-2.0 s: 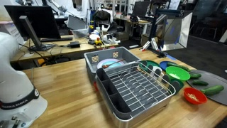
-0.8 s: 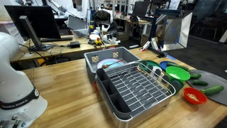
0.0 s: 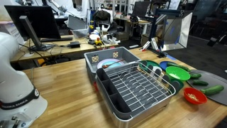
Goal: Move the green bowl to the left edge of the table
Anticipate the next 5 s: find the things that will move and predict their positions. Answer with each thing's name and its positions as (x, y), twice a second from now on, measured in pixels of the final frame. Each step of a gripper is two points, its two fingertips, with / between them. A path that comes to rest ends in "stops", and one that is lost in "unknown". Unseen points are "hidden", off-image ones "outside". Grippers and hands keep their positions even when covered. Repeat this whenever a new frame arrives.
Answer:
gripper: (221, 44)/(210, 46) (220, 44)/(210, 46) (209, 53)/(201, 55) (198, 64)/(192, 66) (197, 65)/(189, 67) (196, 65)/(188, 67) (198, 67)/(188, 68) (194, 70)/(184, 71) (188, 73)/(179, 73) (188, 74)/(179, 74) (185, 75)/(180, 76)

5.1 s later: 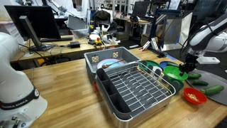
green bowl with rice: (176, 74) (177, 74) (177, 72) (177, 71) (181, 69) (192, 76) (205, 90) (210, 103) (204, 107) (196, 109) (191, 112)
gripper: (185, 75)/(181, 76) (183, 75)/(183, 75) (185, 73)/(184, 73) (185, 71)/(184, 71) (187, 68)/(187, 68) (200, 68)/(199, 68) (205, 82)/(205, 83) (206, 93)/(207, 94) (192, 94)/(193, 94) (188, 98)/(188, 99) (186, 99)/(187, 100)

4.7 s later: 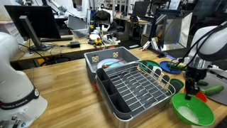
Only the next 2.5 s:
gripper: (187, 99)/(187, 99) (186, 99)/(187, 101) (184, 93)/(187, 99) (189, 81)/(191, 88) (193, 80)/(195, 87) (193, 80)/(195, 87)

